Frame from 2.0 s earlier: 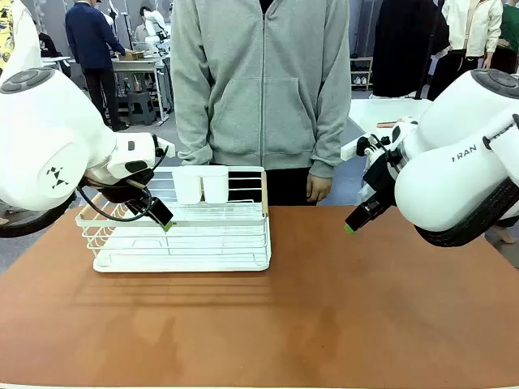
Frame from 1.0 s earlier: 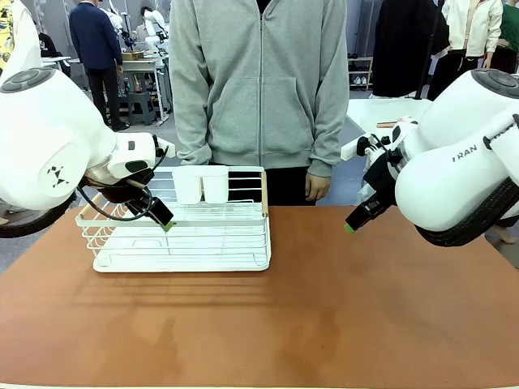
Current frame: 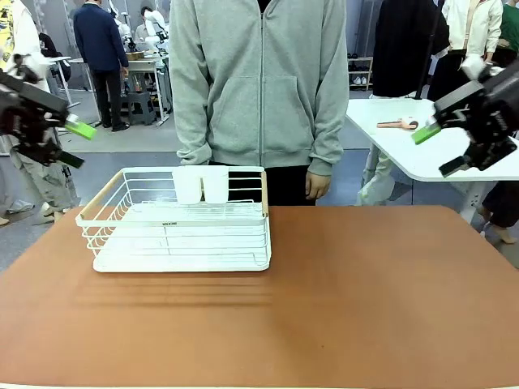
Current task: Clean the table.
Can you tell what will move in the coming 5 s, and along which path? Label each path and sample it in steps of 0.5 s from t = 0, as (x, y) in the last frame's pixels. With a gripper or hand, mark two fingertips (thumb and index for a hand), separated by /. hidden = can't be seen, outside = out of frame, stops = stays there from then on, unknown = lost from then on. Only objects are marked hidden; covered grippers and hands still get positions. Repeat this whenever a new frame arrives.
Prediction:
pink lint roller: (399, 124) (399, 124) (399, 124) (399, 124) (399, 124) (399, 124) (399, 124) (399, 123) (374, 124) (328, 126) (267, 119)
hand on the left: (202, 191)/(199, 199) (202, 191)/(199, 199) (202, 191)/(199, 199) (202, 191)/(198, 199) (201, 192)/(197, 200) (219, 191)/(215, 199) (265, 187)/(261, 193) (298, 177)/(293, 184) (312, 162)/(307, 170) (311, 140)/(309, 149) (273, 113)/(271, 122)
hand on the right: (307, 193)/(308, 199) (307, 193)/(308, 199) (307, 194)/(307, 200) (306, 193)/(307, 200) (305, 185)/(306, 192) (319, 161)/(323, 166) (356, 130)/(368, 131) (378, 120)/(391, 119) (368, 119)/(372, 123) (334, 112)/(329, 122) (276, 99)/(272, 107)
robot's left gripper: (90, 138)/(81, 164) (9, 121)/(10, 157) outside outside stops
robot's right gripper: (442, 173)/(418, 141) (513, 169)/(511, 119) outside outside stops

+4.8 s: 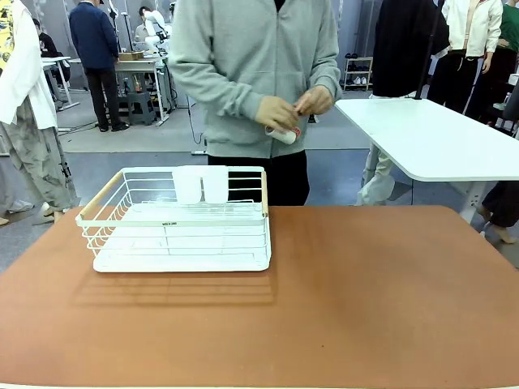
pink lint roller: (286, 126) (238, 107) (190, 106) (126, 113) (94, 117) (88, 119) (79, 124) (68, 129) (63, 130) stops
hand on the left: (296, 116)/(295, 126) (238, 109)/(236, 116) (186, 105)/(179, 117) (120, 106)/(112, 121) (86, 106)/(81, 123) (80, 107)/(77, 125) (71, 112)/(70, 130) (60, 117)/(61, 135) (54, 117)/(56, 136) stops
hand on the right: (297, 106)/(296, 113) (244, 88)/(237, 99) (275, 132)/(276, 142) (317, 170)/(318, 178) (325, 190)/(325, 197) (323, 193)/(324, 200) (311, 194)/(312, 201) (303, 194)/(304, 202) (304, 196)/(304, 203) stops
robot's left gripper: outside outside outside outside outside outside outside outside (10, 78)/outside (27, 91)/(5, 131) (33, 97)/(11, 137)

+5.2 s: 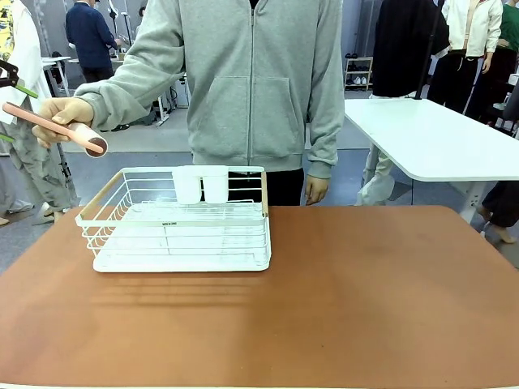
white wire dish rack: (180, 220) (180, 220) (180, 220) (180, 220) (180, 220) (180, 220) (180, 220) (180, 220) (180, 220) (180, 220) (196, 206)
hand on the left: (54, 119)/(57, 136) (54, 120)/(57, 137) (52, 118)/(55, 136) (50, 118)/(53, 136) (50, 120)/(52, 137) (45, 118)/(44, 143) (83, 143)/(80, 164) (138, 173)/(133, 185) (147, 188)/(141, 197) (118, 194)/(111, 207) (147, 180)/(133, 191)
hand on the right: (307, 197)/(307, 204) (307, 197)/(307, 204) (306, 197)/(306, 204) (305, 197)/(306, 204) (304, 196)/(304, 204) (303, 196)/(303, 203) (304, 196)/(304, 203) (305, 196)/(305, 203) (298, 193)/(297, 200) (275, 199)/(281, 214) (274, 184)/(285, 201)
robot's left gripper: (35, 98)/(13, 138) (38, 99)/(15, 139) (40, 109)/(27, 133) (38, 119)/(35, 124) stops

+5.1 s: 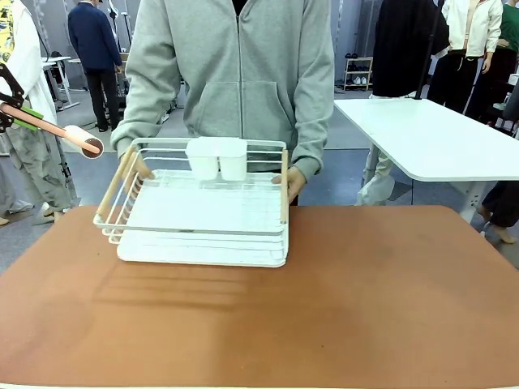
white wire dish rack: (199, 203) (252, 160) (272, 135) (262, 124) (246, 113) (228, 107) (235, 105) (244, 104) (248, 105) (246, 105) (243, 105)
pink lint roller: (59, 132) (59, 133) (57, 139) (55, 162) (65, 180) (71, 181) (92, 199) (109, 214) (117, 221) (121, 223) (127, 224)
hand on the left: (153, 177)/(138, 188) (191, 145)/(177, 154) (202, 113)/(191, 132) (202, 115)/(186, 125) (191, 110)/(177, 118) (179, 102)/(167, 111) (187, 98)/(175, 109) (197, 98)/(184, 108) stops
hand on the right: (273, 181)/(285, 199) (318, 151)/(333, 157) (341, 122)/(353, 134) (332, 114)/(344, 122) (310, 106)/(320, 114) (283, 99)/(292, 109) (290, 97)/(298, 108) (299, 98)/(307, 108) (301, 101)/(310, 110) (300, 101)/(308, 110) (297, 100)/(306, 109)
robot's left gripper: (40, 118)/(35, 127) (40, 118)/(35, 127) (37, 124)/(30, 132) (38, 146)/(32, 152) (49, 162)/(44, 168) (50, 163)/(46, 169) (76, 184)/(72, 189) (101, 210)/(97, 214) (103, 209)/(100, 213) (103, 212)/(102, 213) (114, 213)/(111, 216)

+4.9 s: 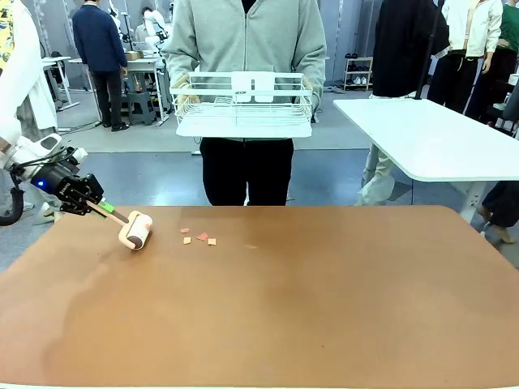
white wire dish rack: (242, 105) (245, 105) (243, 105) (244, 106) (246, 106) (247, 106) (248, 107) (250, 108) (252, 108) (255, 109) (259, 109)
pink lint roller: (125, 224) (134, 224) (155, 224) (170, 226) (191, 227) (215, 229) (234, 229) (249, 230) (264, 233) (263, 225) (241, 184)
small red paper scrap: (185, 231) (185, 231) (185, 231) hidden hidden hidden hidden (265, 220) hidden hidden hidden
triangular red paper scrap: (202, 237) (202, 237) (202, 237) (202, 237) (213, 232) (231, 224) hidden hidden (273, 228) (272, 220) (252, 179)
orange paper scrap: (212, 241) (212, 241) (212, 241) (212, 241) hidden hidden (256, 233) hidden hidden hidden hidden
hand on the left: (198, 100)/(185, 109) (199, 99)/(186, 109) (197, 100)/(185, 109) (198, 101)/(185, 111) (198, 102)/(186, 111) (200, 102)/(187, 111) (201, 103)/(189, 112) (202, 104)/(190, 113) (204, 104)/(191, 113) (205, 104)/(193, 113) (208, 104)/(197, 113)
hand on the right: (297, 100)/(306, 109) (298, 99)/(308, 109) (298, 100)/(307, 109) (298, 101)/(308, 110) (299, 101)/(309, 110) (300, 101)/(311, 110) (302, 102)/(311, 111) (303, 103)/(313, 112) (306, 103)/(315, 112) (307, 104)/(317, 113) (312, 105)/(322, 113)
robot's left gripper: (111, 213)/(109, 215) (121, 213)/(117, 217) (142, 213)/(139, 217) (157, 214)/(154, 219) (178, 216)/(174, 221) (202, 218)/(198, 223) (221, 219)/(217, 224) (238, 220)/(234, 225) (251, 222)/(247, 227) (248, 209)/(244, 215) (224, 173)/(220, 180)

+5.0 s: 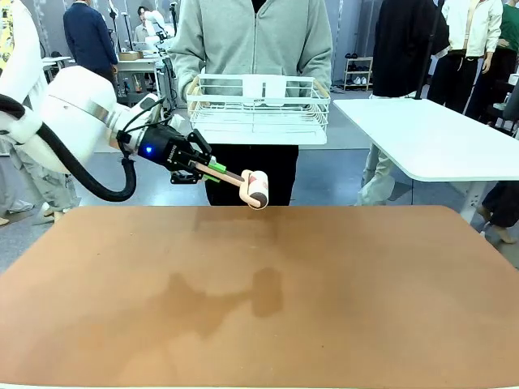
white wire dish rack: (259, 109) (263, 109) (262, 109) (261, 108) (263, 108) (266, 109) (263, 123) (259, 155) (255, 191) (253, 214) (253, 218)
pink lint roller: (241, 184) (222, 182) (160, 181) (98, 180) (85, 179) stops
triangular red paper scrap: (252, 179) (235, 177) (173, 179) (111, 182) (98, 181) stops
hand on the left: (208, 104)/(197, 113) (213, 104)/(201, 113) (213, 103)/(200, 112) (212, 102)/(200, 112) (214, 103)/(201, 112) (217, 104)/(204, 113) (212, 113)/(201, 122) (199, 137)/(190, 148) (184, 165)/(177, 179) (182, 183)/(177, 196) (202, 184)/(198, 193)
hand on the right: (312, 105)/(322, 113) (316, 105)/(326, 113) (316, 104)/(326, 113) (316, 103)/(325, 112) (317, 103)/(326, 112) (319, 104)/(329, 113) (317, 113)/(327, 122) (316, 136)/(327, 147) (315, 163)/(327, 176) (318, 180)/(328, 192) (328, 182)/(332, 190)
robot's left gripper: (224, 173)/(220, 180) (202, 168)/(198, 174) (110, 151)/(103, 156) (74, 158)/(65, 160) stops

